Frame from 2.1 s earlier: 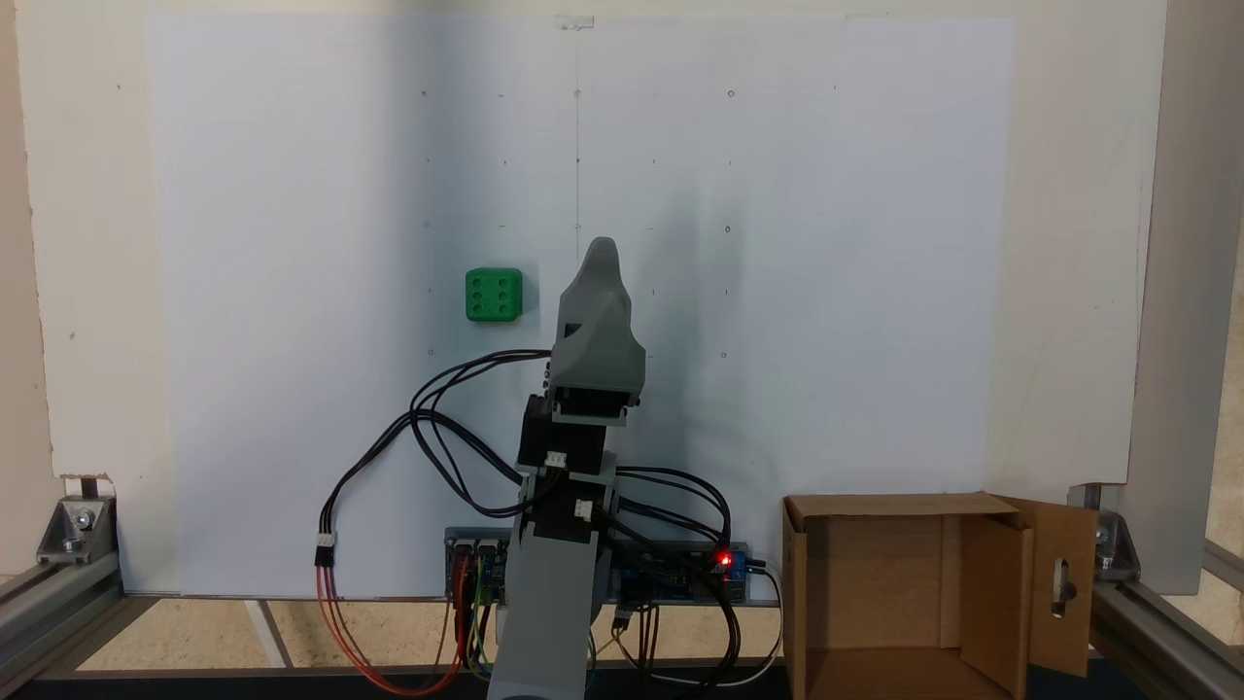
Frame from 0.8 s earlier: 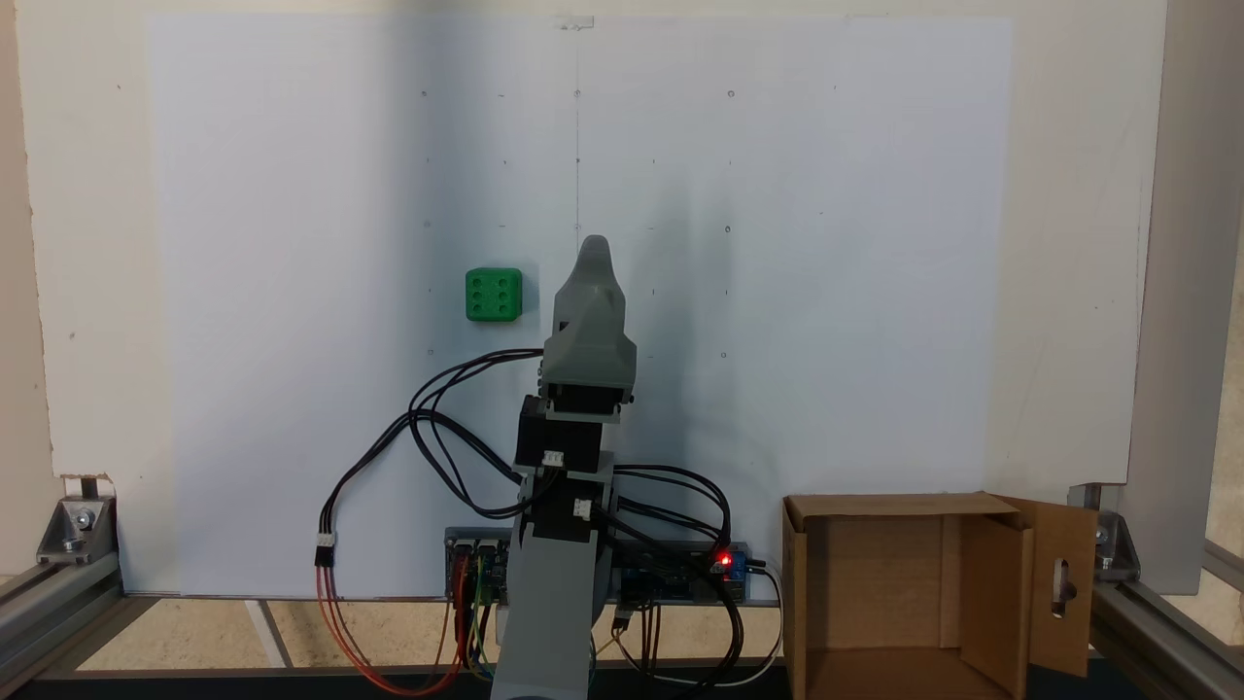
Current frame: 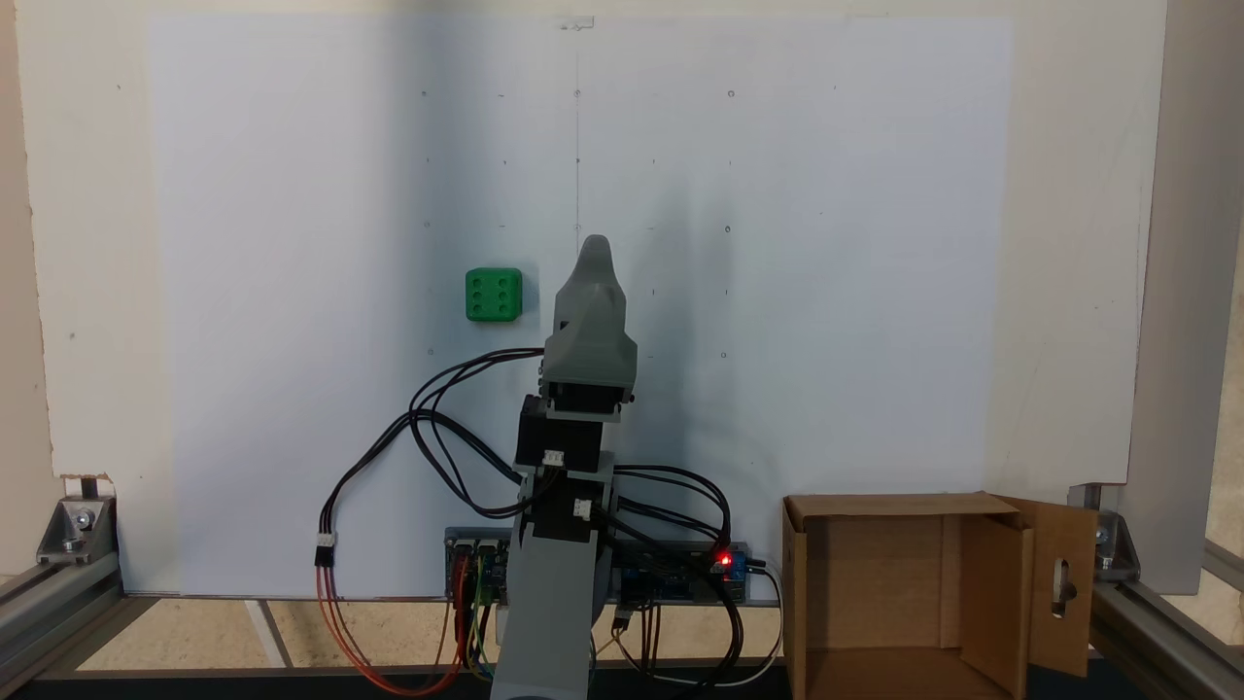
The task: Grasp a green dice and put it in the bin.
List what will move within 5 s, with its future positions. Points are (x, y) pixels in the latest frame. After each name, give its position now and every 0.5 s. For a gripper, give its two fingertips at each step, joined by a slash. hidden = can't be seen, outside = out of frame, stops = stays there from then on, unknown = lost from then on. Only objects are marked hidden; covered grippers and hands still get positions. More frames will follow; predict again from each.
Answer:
grey robot gripper: (597, 241)/(597, 239) (597, 241)/(597, 239) (600, 199)/(599, 210) (576, 182)/(576, 203) (512, 233)/(518, 275) (470, 271)/(480, 352) (479, 245)/(480, 339) stops

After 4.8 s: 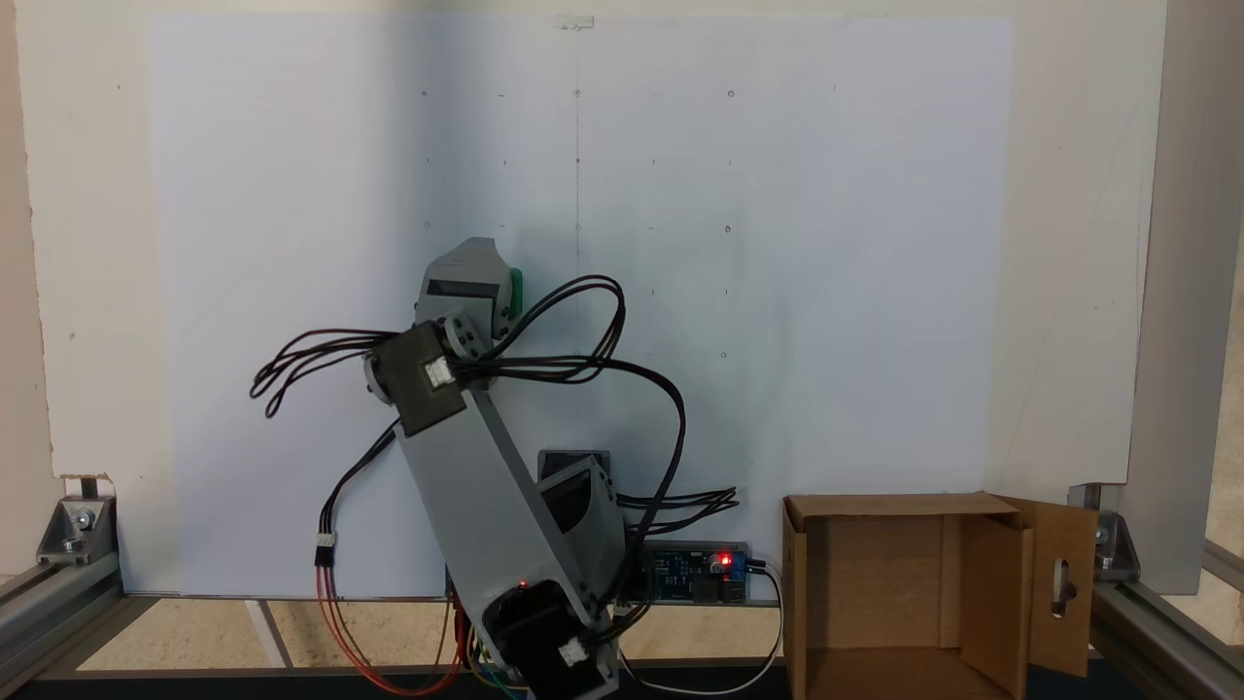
green dice: (494, 294) (494, 294) (494, 294) hidden hidden hidden (698, 280) (906, 542) (919, 551) stops
grey robot gripper: (484, 241)/(480, 332) (486, 231)/(482, 328) (492, 231)/(484, 327) (500, 236)/(490, 325) (514, 245)/(501, 322) (529, 255)/(513, 319) (739, 257)/(684, 309) (945, 558)/(875, 560) (1021, 574)/(890, 567) (1004, 529)/(860, 521) (846, 394)/(761, 396)

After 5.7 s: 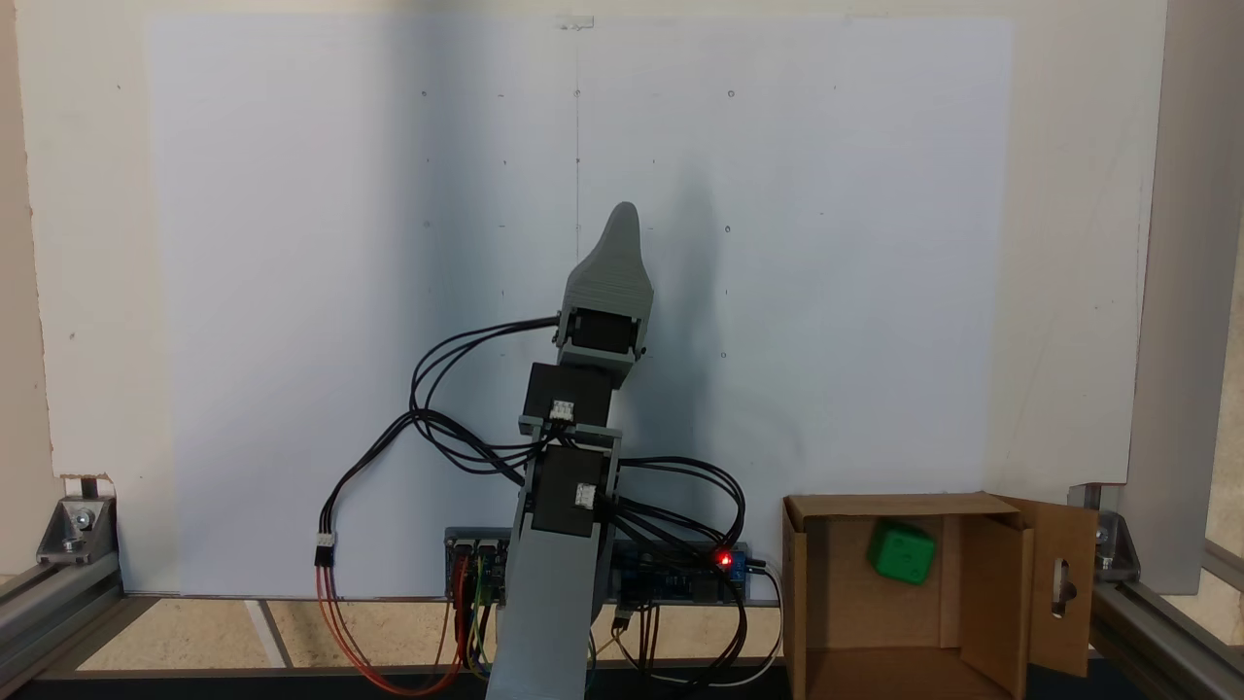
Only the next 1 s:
grey robot gripper: (626, 204)/(622, 220) (587, 225)/(586, 229) (578, 296)/(573, 241)

